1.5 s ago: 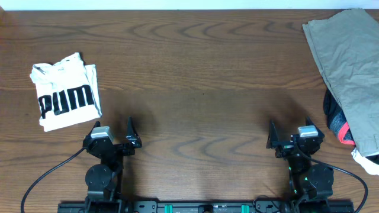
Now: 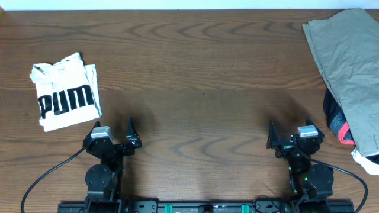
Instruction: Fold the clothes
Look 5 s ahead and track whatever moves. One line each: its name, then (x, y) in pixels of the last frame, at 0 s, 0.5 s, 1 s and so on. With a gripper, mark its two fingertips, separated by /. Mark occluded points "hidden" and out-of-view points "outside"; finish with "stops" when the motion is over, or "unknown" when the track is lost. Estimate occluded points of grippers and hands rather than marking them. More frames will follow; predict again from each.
grey-green shorts: (352, 70) (352, 70) (352, 70) (352, 70) (352, 70) (352, 70) (352, 70) (352, 70) (352, 70) (352, 69) (342, 70)
robot's left gripper: (100, 122)/(130, 118) (100, 122)/(130, 118) (100, 122)/(130, 118) (103, 128)/(133, 124) (98, 127)/(131, 123) (110, 128)/(141, 126) stops
robot's right gripper: (271, 121)/(304, 117) (271, 121)/(304, 117) (271, 121)/(304, 117) (276, 124)/(309, 123) (282, 115)/(317, 115) (323, 107)/(357, 118) (345, 121)/(369, 132) (347, 115)/(369, 126) (342, 119)/(364, 129) (349, 121)/(354, 123) (351, 104)/(351, 104)

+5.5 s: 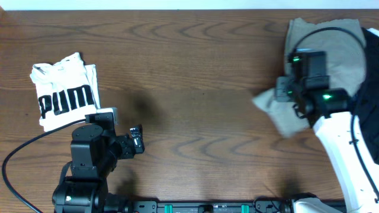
grey-green shorts: (317, 72) (267, 78) (249, 76) (245, 76) stops
robot's left gripper: (111, 128)/(141, 126) (111, 128)/(141, 126) (111, 128)/(141, 126) (124, 104)/(151, 101) (170, 100)/(191, 100) (173, 98)/(195, 99) (173, 99)/(195, 100) (175, 98)/(197, 99) (175, 95)/(197, 96) (176, 97)/(197, 98) (180, 101)/(200, 102)
robot's right gripper: (286, 83)/(286, 83) (233, 88)/(233, 88) (196, 77)/(210, 71) (251, 74)/(279, 71) (276, 87)/(307, 89) (276, 88)/(307, 90) (276, 89)/(307, 91) stops

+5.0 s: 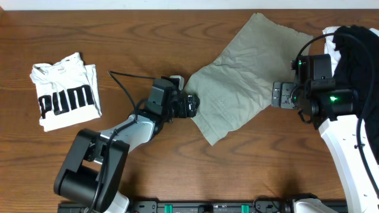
grey-green shorts: (245, 76) (245, 76) (245, 76) (245, 76) (245, 76) (212, 79) (202, 90) (192, 101) (186, 108) stops
robot's left gripper: (180, 101)/(200, 102) (176, 96)/(198, 97) (176, 98)/(198, 99) (178, 100)/(194, 101) (186, 97)/(187, 97) (144, 81)/(144, 81) (144, 82)/(145, 82) (169, 156)/(169, 156) (161, 167)/(161, 167) stops
robot's right gripper: (276, 92)/(307, 93) (276, 92)/(307, 93) (276, 92)/(307, 93) (276, 92)/(307, 93) (276, 92)/(307, 93) (276, 91)/(307, 93) (273, 85)/(301, 87) (259, 68)/(284, 68) (246, 72)/(269, 72) (258, 75)/(280, 78) (256, 79)/(274, 81)

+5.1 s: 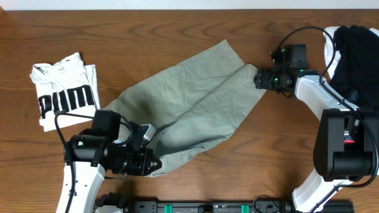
grey-green shorts: (186, 108) (186, 107) (186, 106) (200, 100) (218, 92) (221, 106) (224, 126) (224, 130) stops
robot's left gripper: (161, 165)/(161, 165) (161, 165)/(161, 165) (161, 161)/(162, 161) (156, 94)/(157, 94) (165, 102)/(165, 102) (179, 151)/(180, 150) (169, 165)/(184, 162) (157, 124)/(170, 123) (161, 128)/(170, 127) (162, 123)/(171, 121) (160, 113)/(168, 110)
robot's right gripper: (256, 79)/(273, 81) (257, 80)/(271, 82) (263, 81)/(264, 81) (307, 57)/(307, 57) (341, 90)/(341, 90) (339, 93)/(340, 93) (340, 96)/(343, 97) (297, 79)/(300, 80) (241, 81)/(245, 80) (245, 82)/(252, 82) (254, 89)/(261, 89)

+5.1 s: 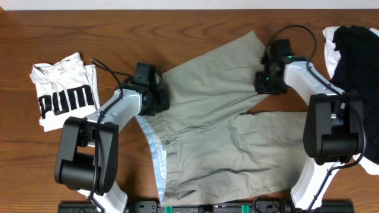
grey-green shorts: (226, 128) (234, 124) (232, 112) (229, 108) (229, 108) (230, 109) (230, 109) (228, 107) (224, 102) (221, 101) (221, 101)
robot's left gripper: (160, 107)/(168, 104) (164, 91)/(172, 89) (169, 70)/(174, 69) (155, 48)/(159, 47) (163, 67)/(166, 66) (157, 81)/(165, 78) (151, 72)/(159, 69) (155, 58)/(155, 58) (143, 44)/(144, 44) (136, 52)/(154, 45) (130, 79)/(154, 71)
robot's right gripper: (259, 91)/(265, 91) (272, 90)/(280, 93) (264, 73)/(275, 76) (264, 69)/(276, 73) (266, 71)/(280, 76) (266, 74)/(281, 79) (266, 75)/(281, 79) (266, 75)/(282, 79) (265, 69)/(281, 74) (269, 67)/(285, 73) (305, 76)/(329, 88)

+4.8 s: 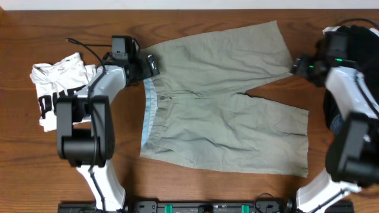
robot's left gripper: (135, 73)/(157, 66) (123, 103)/(150, 93) (128, 136)/(157, 129) (135, 163)/(161, 155) (138, 161)/(163, 153) (138, 163)/(163, 154) (144, 163)/(164, 148) (146, 161)/(163, 145) (155, 152)/(156, 151) (156, 142)/(157, 141) (156, 142)/(157, 142)
robot's right gripper: (294, 65)/(315, 74) (308, 95)/(333, 109) (297, 120)/(322, 137) (287, 144)/(305, 164) (284, 153)/(301, 174) (286, 148)/(303, 169) (286, 147)/(303, 168) (286, 148)/(303, 168) (285, 150)/(303, 170) (285, 149)/(305, 169) (285, 153)/(303, 175)

